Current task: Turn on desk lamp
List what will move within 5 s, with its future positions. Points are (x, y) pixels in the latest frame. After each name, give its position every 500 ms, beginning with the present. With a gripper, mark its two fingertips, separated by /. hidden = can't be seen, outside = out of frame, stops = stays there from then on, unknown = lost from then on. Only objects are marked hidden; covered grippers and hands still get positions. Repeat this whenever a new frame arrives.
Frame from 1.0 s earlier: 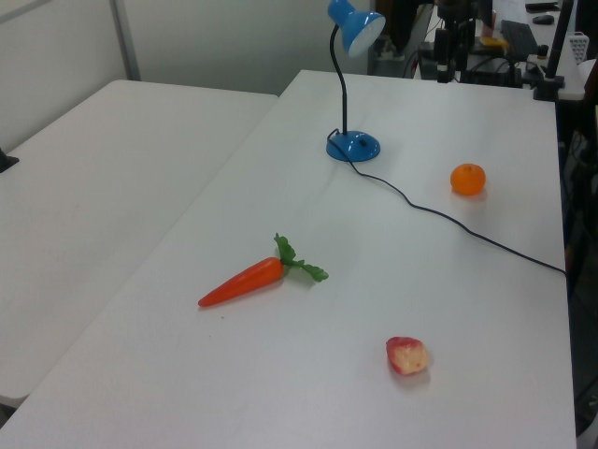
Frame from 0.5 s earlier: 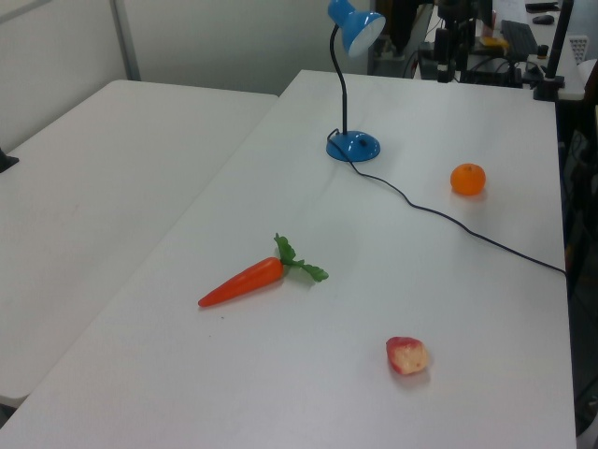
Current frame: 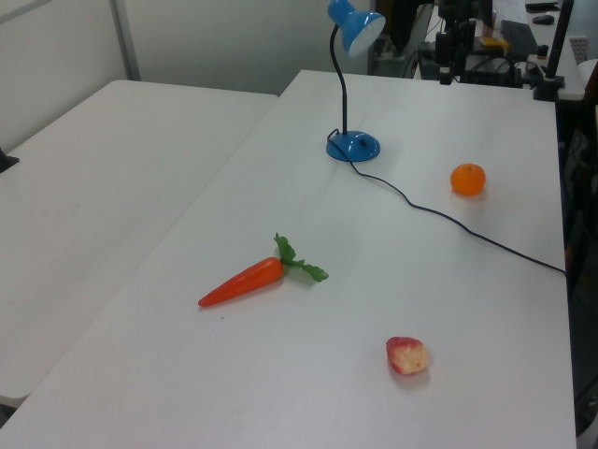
gripper: (459, 75)/(446, 84) (452, 78)/(452, 79) (434, 78)/(433, 78) (413, 85)/(413, 85) (387, 104)/(387, 104) (372, 126)/(372, 126) (362, 130)/(361, 130) (356, 131)/(355, 131) (358, 136)/(357, 136) stops

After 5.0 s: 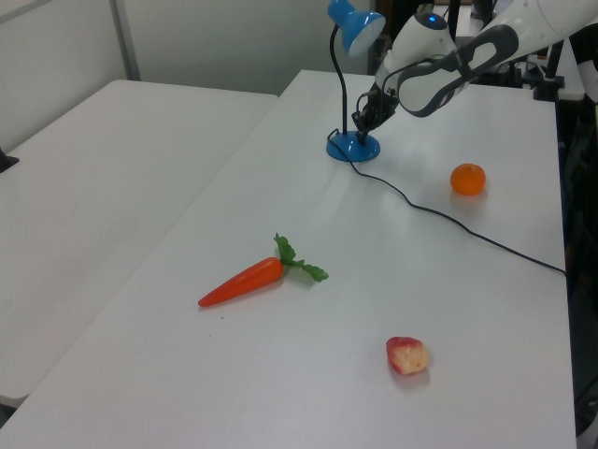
gripper: (359, 138)/(359, 138) (361, 137)/(360, 138) (363, 137)/(363, 137) (363, 138)/(363, 138) (363, 139)/(363, 139) (359, 139)/(359, 139) (359, 138)/(359, 138) (370, 133)/(370, 133) (393, 124)/(393, 124) (408, 122)/(408, 122) (440, 103)/(440, 104)

